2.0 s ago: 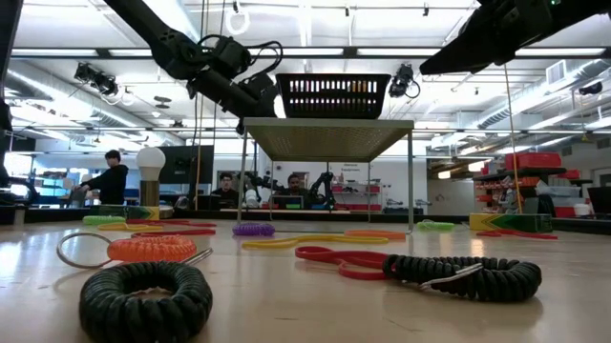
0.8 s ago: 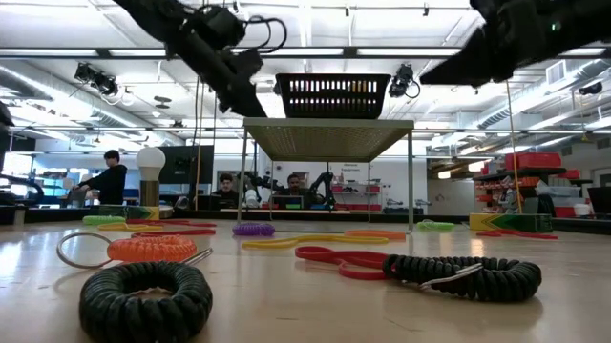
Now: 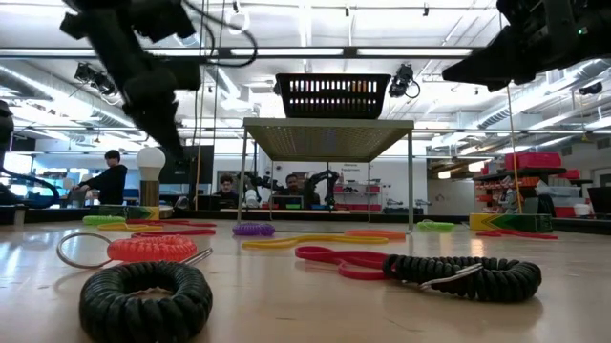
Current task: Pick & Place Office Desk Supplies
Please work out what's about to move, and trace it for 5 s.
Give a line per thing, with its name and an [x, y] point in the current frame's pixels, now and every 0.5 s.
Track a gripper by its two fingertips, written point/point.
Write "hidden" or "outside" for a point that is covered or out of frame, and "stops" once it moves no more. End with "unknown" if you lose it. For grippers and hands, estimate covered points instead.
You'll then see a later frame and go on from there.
red rubber band: [186, 223] [186, 223] [185, 222] [195, 172] [244, 101] [285, 88] hidden hidden hidden hidden hidden
robot's left gripper: [179, 159]/[180, 159] [180, 199]/[180, 200] [173, 224]/[172, 225] [203, 152]/[203, 152] [258, 69]/[259, 69] [306, 81]/[307, 81] [314, 92]/[318, 91] [290, 70]/[291, 69] [256, 76]/[256, 75] [239, 77]/[238, 77] [205, 90]/[205, 89]
robot's right gripper: [444, 74]/[444, 75] [443, 67]/[443, 67] [443, 64]/[443, 65] [443, 63]/[443, 63] [443, 63]/[442, 63] [443, 63]/[442, 63] [443, 63]/[442, 63] [443, 66]/[443, 66] [443, 66]/[443, 66] [448, 74]/[447, 75] [454, 94]/[454, 95]

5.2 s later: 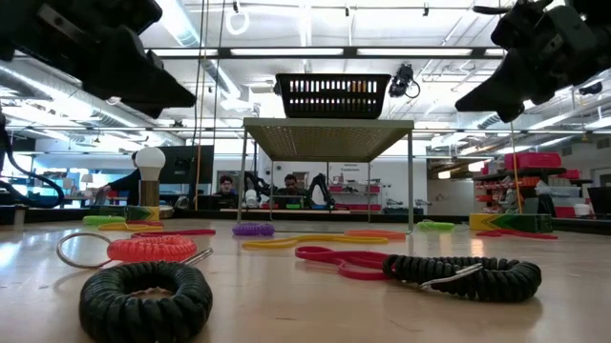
black coil keychain: [146, 299] [146, 299] [146, 299] [137, 292] [179, 281] hidden [317, 38] [319, 69] hidden hidden hidden
robot's left gripper: [193, 105]/[192, 104] [167, 151]/[147, 145] [116, 192]/[19, 208] [178, 266]/[121, 288] [161, 285]/[116, 303] [200, 47]/[198, 47] outside [317, 57]/[317, 56] [316, 59]/[320, 53] [266, 3]/outside [148, 46]/[148, 46]

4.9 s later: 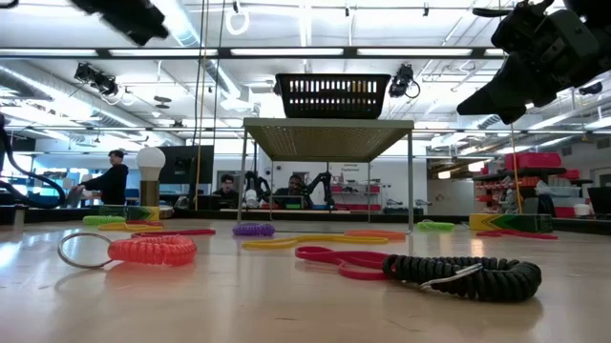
yellow rubber band: [130, 227] [130, 227] [130, 227] [130, 227] [130, 227] [130, 227] [130, 227] [153, 192] [190, 135] [251, 104] hidden
robot's left gripper: [164, 37]/[163, 36] [157, 74]/[156, 73] [128, 149]/[125, 152] [127, 185]/[124, 187] [130, 206]/[129, 207] [135, 214]/[133, 215] [140, 227]/[139, 228] [148, 205]/[148, 205] [197, 116]/[198, 116] [259, 71]/[259, 71] [311, 93]/[311, 93]

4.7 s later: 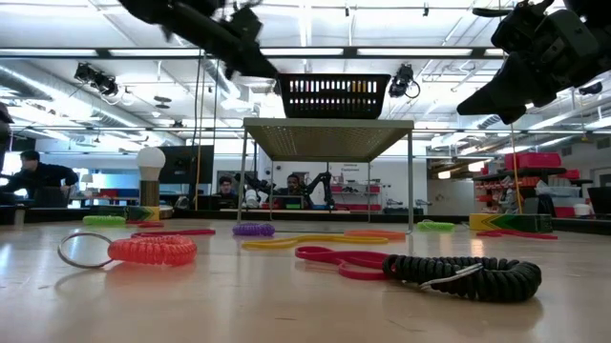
robot's left gripper: [280, 75]/[280, 75] [318, 104]/[318, 104] [322, 112]/[323, 111] [312, 92]/[315, 89] [279, 77]/[279, 77] [257, 74]/[257, 74] [239, 83]/[239, 83] [231, 101]/[231, 100] [231, 106]/[231, 106] stops
robot's right gripper: [460, 109]/[460, 110] [460, 109]/[460, 110] [460, 109]/[460, 110] [460, 109]/[460, 110] [460, 109]/[460, 110] [472, 106]/[471, 107] [471, 106]/[471, 106] [447, 55]/[447, 56] [491, 125]/[490, 125] outside/[583, 193] outside

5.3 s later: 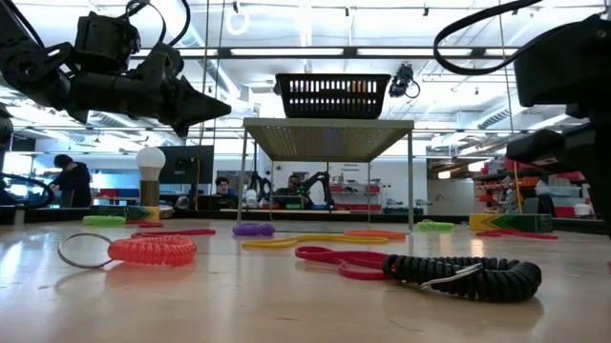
red rubber band: hidden [592, 176] [430, 73] [333, 11] hidden hidden hidden hidden hidden hidden hidden
robot's left gripper: [230, 110]/[230, 109] [230, 110]/[230, 109] [230, 109]/[230, 108] [230, 109]/[230, 109] [230, 111]/[230, 110] [229, 118]/[229, 117] [228, 119]/[228, 119] [227, 121]/[227, 121] [227, 123]/[227, 122] [225, 129]/[225, 129] [225, 129]/[225, 128]
robot's right gripper: outside [608, 175]/[606, 176] outside outside [315, 82]/[315, 82] [321, 102]/[325, 102] [352, 68]/[356, 68] [399, 65]/[399, 65] [457, 151]/[457, 151] [486, 203]/[480, 202] [487, 219]/[478, 218]

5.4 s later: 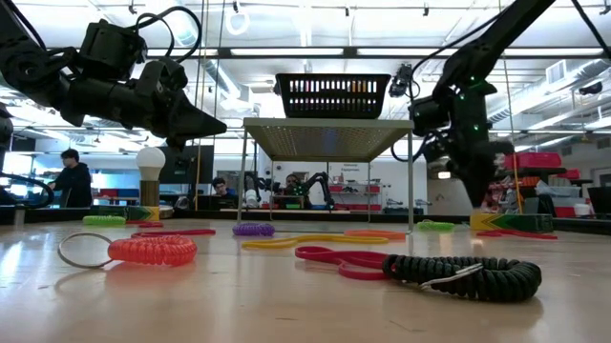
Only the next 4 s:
yellow and green crayon box: [511, 223] [511, 223] [511, 223] [517, 223] [519, 223] [529, 222] [518, 222] [487, 207] [468, 212]
robot's right gripper: [477, 208]/[477, 208] [486, 207]/[478, 206] [491, 220]/[479, 220] [485, 210]/[485, 210] [485, 209]/[475, 210] [505, 220]/[497, 223] [489, 216]/[489, 216] [478, 189]/[478, 189] [479, 152]/[479, 152]

